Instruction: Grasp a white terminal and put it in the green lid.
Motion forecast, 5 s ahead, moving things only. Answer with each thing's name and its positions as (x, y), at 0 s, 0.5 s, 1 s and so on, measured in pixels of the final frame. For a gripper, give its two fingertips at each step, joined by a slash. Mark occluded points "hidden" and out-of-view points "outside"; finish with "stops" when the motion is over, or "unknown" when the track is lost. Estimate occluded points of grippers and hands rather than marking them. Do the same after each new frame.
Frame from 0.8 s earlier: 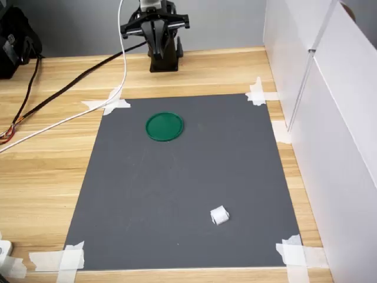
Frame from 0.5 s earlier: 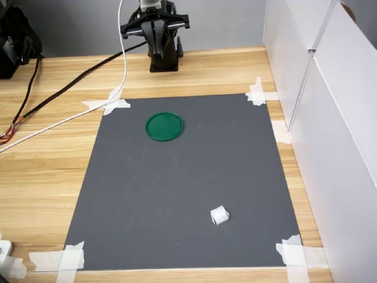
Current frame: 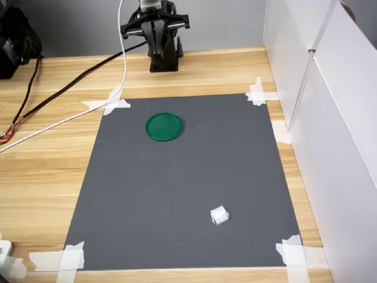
gripper: (160, 60)/(160, 60) (158, 53)/(158, 53) (158, 60)/(158, 60) (169, 75)/(169, 75) (175, 91)/(175, 91) (196, 109)/(183, 120) (220, 133)/(189, 166) (227, 175)/(201, 209) (226, 190)/(204, 221) (224, 198)/(206, 224) (225, 208)/(213, 224)

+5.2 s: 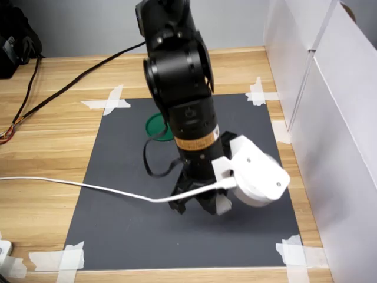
white terminal: (222, 205) (171, 125) (151, 95) (153, 97) (155, 102) (157, 111) (158, 115) (159, 118) stops
gripper: (220, 189)/(209, 206) (181, 118)/(163, 131) (167, 75)/(153, 84) (161, 80)/(148, 88) (157, 100)/(146, 110) (161, 105)/(150, 115) (160, 104)/(148, 115) (160, 105)/(144, 119) (154, 84)/(152, 85) (90, 35)/(90, 35) (125, 17)/(124, 17)

